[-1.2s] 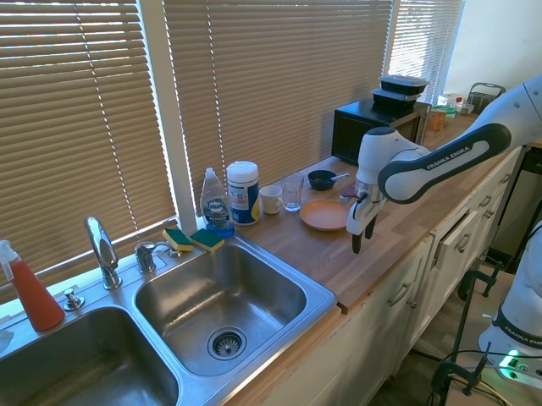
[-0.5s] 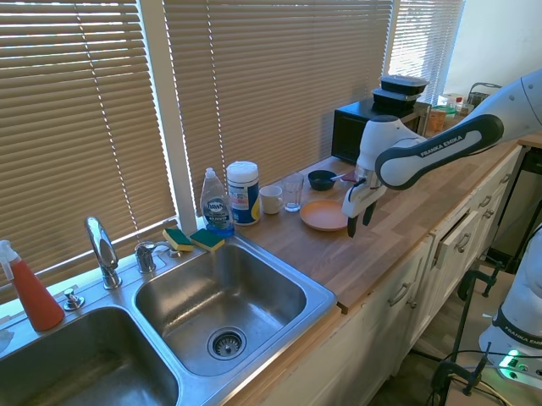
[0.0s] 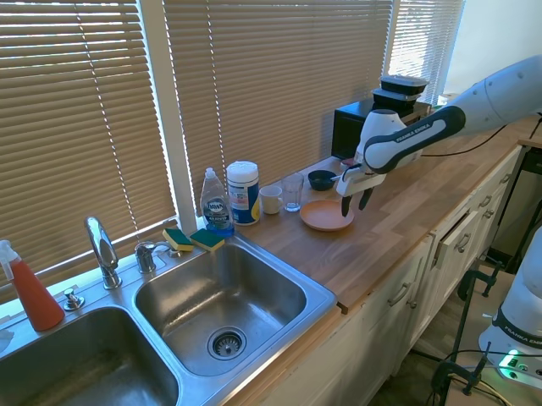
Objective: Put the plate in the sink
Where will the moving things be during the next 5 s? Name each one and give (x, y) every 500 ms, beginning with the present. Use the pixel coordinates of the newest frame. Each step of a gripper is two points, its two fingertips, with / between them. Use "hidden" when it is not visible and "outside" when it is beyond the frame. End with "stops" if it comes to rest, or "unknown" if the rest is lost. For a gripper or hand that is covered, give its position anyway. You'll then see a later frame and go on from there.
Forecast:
orange plate: (327, 215) (327, 215) (327, 215) (325, 216) (322, 217) (318, 219) (311, 217) (294, 216) (262, 240) (233, 283) (226, 313)
gripper: (360, 207)/(344, 213) (352, 197)/(336, 201) (346, 204)/(331, 207) (345, 208)/(330, 210) (341, 211)/(332, 212) (336, 212)/(334, 212) (330, 209)/(330, 209) (312, 198)/(312, 198) (278, 216)/(278, 216) (247, 260)/(247, 260) (242, 283)/(242, 283)

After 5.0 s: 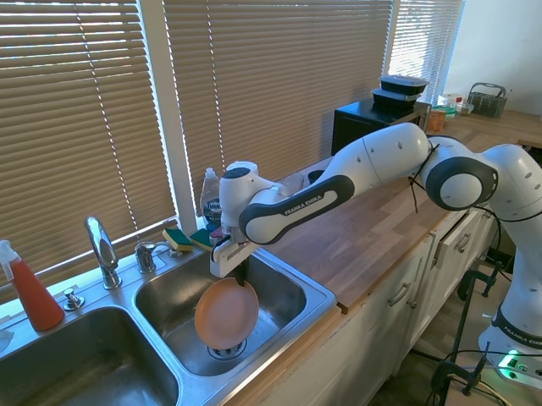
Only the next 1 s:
orange plate: (226, 313) (223, 325) (225, 332)
gripper: (242, 283)/(242, 283) (237, 295)/(237, 295) (235, 293)/(232, 296)

